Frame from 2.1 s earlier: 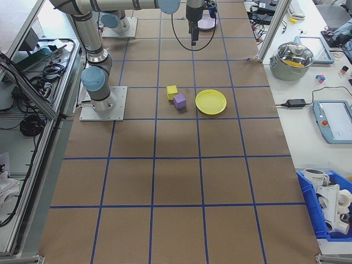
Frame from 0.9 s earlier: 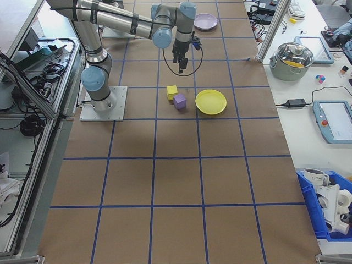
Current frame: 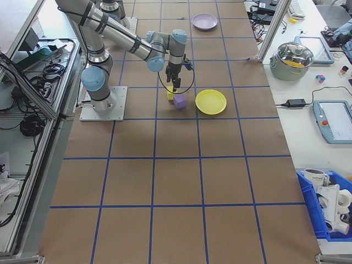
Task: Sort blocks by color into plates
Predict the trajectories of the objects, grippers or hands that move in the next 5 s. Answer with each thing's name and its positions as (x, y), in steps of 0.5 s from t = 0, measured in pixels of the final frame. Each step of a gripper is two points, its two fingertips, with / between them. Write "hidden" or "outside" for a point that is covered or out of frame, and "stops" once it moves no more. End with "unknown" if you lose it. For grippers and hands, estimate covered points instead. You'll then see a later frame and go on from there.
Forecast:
yellow block: (172, 92) (172, 92) (172, 92) (173, 91) (174, 90) (184, 91) (200, 92) (210, 94) (210, 98) (209, 101) (209, 102)
robot's right gripper: (168, 83)/(174, 92) (169, 84)/(174, 94) (168, 85)/(173, 95) (169, 90)/(171, 95) (170, 92)/(171, 94) (180, 81)/(181, 84) (201, 84)/(202, 87) (208, 93)/(210, 100) (207, 92)/(210, 103) (202, 86)/(206, 98) (184, 88)/(191, 99)

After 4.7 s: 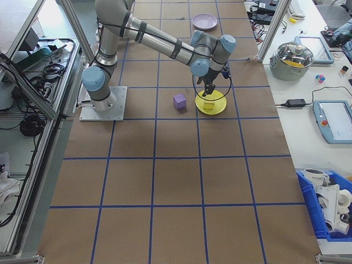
purple block: (180, 101) (180, 101) (180, 101) (181, 93) (181, 80) (181, 66) (180, 49) stops
robot's left gripper: outside outside outside outside outside outside outside outside outside outside (186, 10)/(190, 18)
robot's right gripper: (198, 85)/(203, 97) (181, 91)/(188, 102) (177, 99)/(182, 105) (178, 101)/(180, 104) (183, 86)/(184, 90) (180, 64)/(180, 68) (179, 47)/(180, 51) (180, 42)/(182, 52) (183, 43)/(186, 52) (189, 48)/(192, 59) (195, 41)/(196, 52)

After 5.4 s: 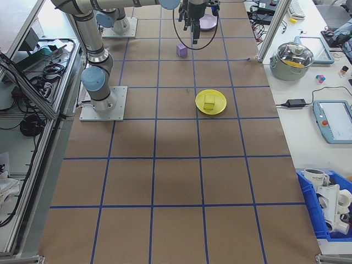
purple block: (182, 50) (182, 50) (182, 50) (182, 50) (183, 50) (186, 45) (189, 27) (195, 22) (200, 18) (205, 16) (206, 19)
robot's left gripper: (180, 23)/(184, 32) (178, 34)/(182, 43) (178, 40)/(182, 49) (178, 45)/(181, 54) (180, 54)/(180, 54) (181, 51)/(181, 51) (186, 31)/(186, 31) (197, 11)/(197, 11) (204, 12)/(204, 12) (205, 13)/(203, 20) (205, 11)/(204, 18)

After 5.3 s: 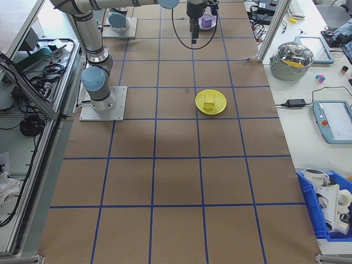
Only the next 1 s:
robot's left gripper: (206, 6)/(204, 13) outside/(201, 6) outside

